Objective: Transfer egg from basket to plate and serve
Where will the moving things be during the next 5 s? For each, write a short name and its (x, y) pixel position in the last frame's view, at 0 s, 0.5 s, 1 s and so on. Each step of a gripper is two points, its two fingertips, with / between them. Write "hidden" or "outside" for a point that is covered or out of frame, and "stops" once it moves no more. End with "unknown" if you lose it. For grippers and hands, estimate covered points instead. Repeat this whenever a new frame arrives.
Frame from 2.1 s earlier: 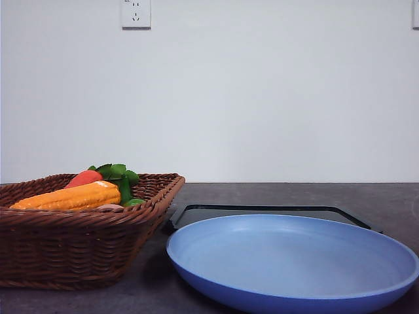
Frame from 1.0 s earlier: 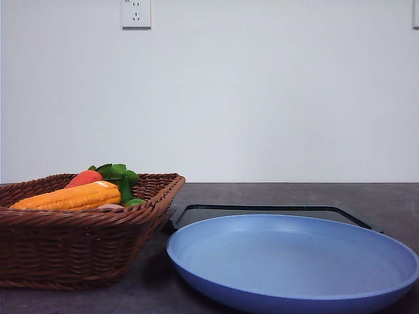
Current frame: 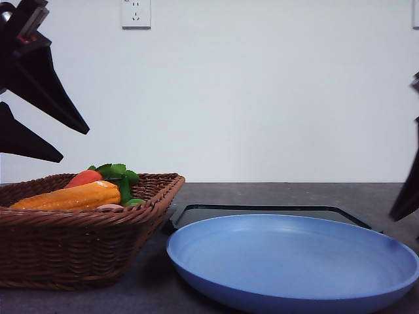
blue plate: (293, 262) (297, 259) (310, 246) (328, 229) (343, 215) (343, 216) (345, 222) (347, 229) (347, 228) (348, 235) (347, 239)
brown egg: (109, 222) (109, 222) (109, 222) (109, 222) (109, 222) (105, 222) (106, 201) (112, 168) (252, 124) (291, 192) (302, 208)
robot's left gripper: (68, 157)/(86, 137) (68, 157)/(86, 136) (74, 162)/(100, 132) (94, 188)/(126, 170) (104, 228)/(137, 214) (91, 242)/(125, 231) (93, 246)/(114, 240) (119, 189)/(135, 182) (263, 137)/(279, 129) (303, 202)/(321, 200) (297, 214)/(329, 212)
robot's right gripper: (392, 220)/(412, 238) (374, 255)/(374, 255) (402, 243)/(402, 243) outside outside outside outside outside outside outside outside

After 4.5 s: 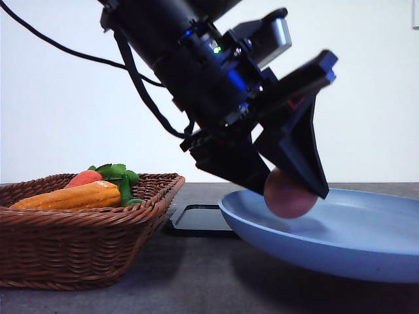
blue plate: (348, 235) (347, 239) (339, 234) (303, 208) (282, 210) stops
brown egg: (291, 192) (302, 208) (305, 214) (264, 194) (244, 197) (265, 196) (273, 196) (283, 196) (290, 196) stops
robot's left gripper: (303, 202)/(321, 200) (297, 214)/(329, 212) (261, 69)/(286, 49) outside outside outside (22, 47)/(22, 47) outside outside outside outside
robot's right gripper: outside outside outside (361, 200)/(361, 200) (335, 213)/(340, 216) (339, 183)/(349, 190) (374, 106)/(374, 106) (375, 104)/(375, 104) (379, 79)/(379, 79) stops

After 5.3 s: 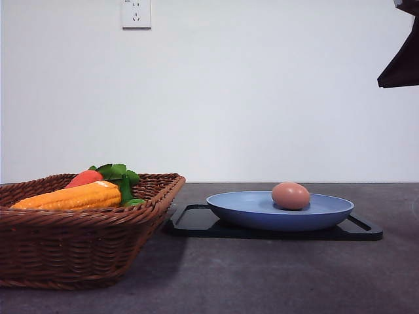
robot's right gripper: (379, 77)/(379, 77) (379, 77)/(379, 77) outside outside outside stops

